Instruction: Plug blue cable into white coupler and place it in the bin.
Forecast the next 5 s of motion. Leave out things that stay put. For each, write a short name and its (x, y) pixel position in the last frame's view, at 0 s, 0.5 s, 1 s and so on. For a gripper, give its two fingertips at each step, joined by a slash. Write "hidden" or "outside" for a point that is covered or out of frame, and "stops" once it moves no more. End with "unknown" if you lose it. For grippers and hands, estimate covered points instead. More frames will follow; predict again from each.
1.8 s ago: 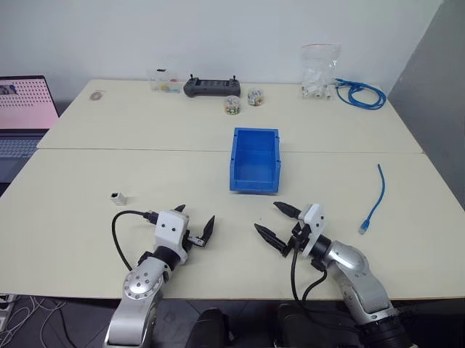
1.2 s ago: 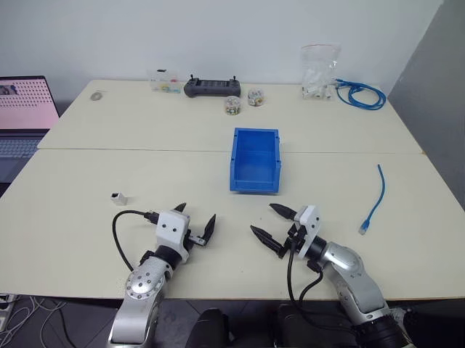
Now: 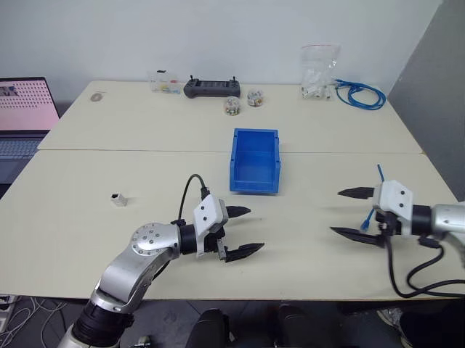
short blue network cable: (378, 200) (376, 199) (374, 198) (372, 206) (319, 216) (266, 225) (255, 229) (256, 231) (259, 231) (259, 230) (279, 211)
left gripper: (251, 210)/(264, 244) (262, 212)/(272, 248) (272, 215)/(280, 252) (267, 213)/(275, 250) (223, 223)/(232, 258) (191, 228)/(199, 261) (192, 223)/(201, 255) (205, 217)/(212, 249) (218, 220)/(221, 245) (224, 227)/(224, 237) (240, 216)/(240, 222)
right gripper: (338, 194)/(330, 227) (347, 204)/(349, 229) (357, 215)/(368, 232) (346, 222)/(349, 230) (286, 224)/(287, 229) (233, 228)/(233, 233) (222, 219)/(219, 237) (241, 215)/(236, 247) (257, 220)/(250, 250) (263, 215)/(254, 245) (275, 228)/(268, 263)

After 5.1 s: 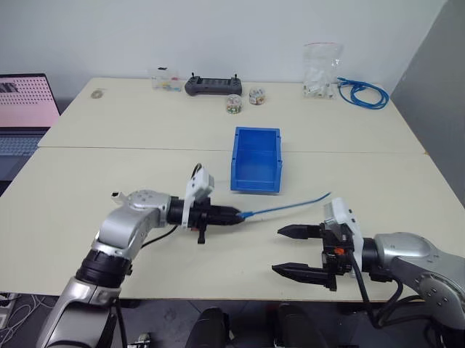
short blue network cable: (284, 207) (296, 193) (308, 180) (315, 173) (312, 173) (312, 172) (304, 173) (298, 175) (297, 175) (297, 177) (308, 182)
white coupler: (118, 199) hidden hidden hidden hidden (118, 199) (118, 199) (118, 199) (118, 199) (121, 196) (174, 214)
left gripper: (243, 213)/(244, 219) (249, 206)/(250, 212) (255, 199)/(256, 204) (259, 196)/(262, 202) (256, 194)/(260, 203) (231, 210)/(238, 233) (154, 210)/(176, 222) (98, 208)/(130, 212) (111, 196)/(140, 202) (129, 196)/(135, 197) (180, 214)/(184, 220)
right gripper: (278, 231)/(272, 268) (271, 215)/(266, 241) (264, 198)/(261, 215) (259, 190)/(257, 195) (256, 191)/(255, 196) (260, 188)/(259, 191) (254, 192)/(253, 196) (249, 195)/(248, 199) (248, 196)/(247, 200) (248, 197)/(247, 202) (257, 206)/(255, 211)

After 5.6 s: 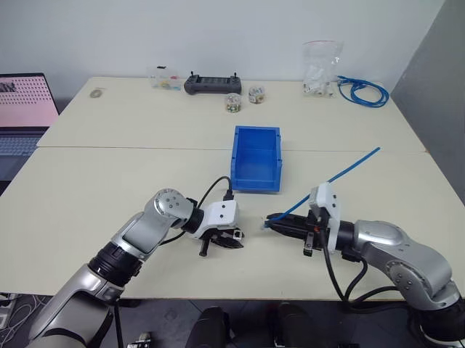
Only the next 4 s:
short blue network cable: (320, 187) (295, 184) (279, 184) (278, 181) (274, 182) (267, 182) (264, 186) (277, 153) (293, 112)
white coupler: (238, 236) (239, 236) (239, 236) (239, 236) (239, 236) (238, 238) (238, 241) (243, 205) (251, 161)
left gripper: (242, 236)/(243, 246) (243, 236)/(244, 247) (243, 237)/(244, 247) (243, 237)/(244, 247) (243, 237)/(244, 247) (242, 239)/(243, 249) (241, 241)/(243, 252) (231, 199)/(240, 218) (215, 152)/(233, 177)
right gripper: (267, 217)/(265, 223) (248, 218)/(247, 225) (239, 223)/(238, 230) (239, 222)/(238, 229) (238, 225)/(236, 232) (236, 226)/(235, 233) (235, 229)/(235, 236) (245, 189)/(244, 195) (258, 140)/(256, 145)

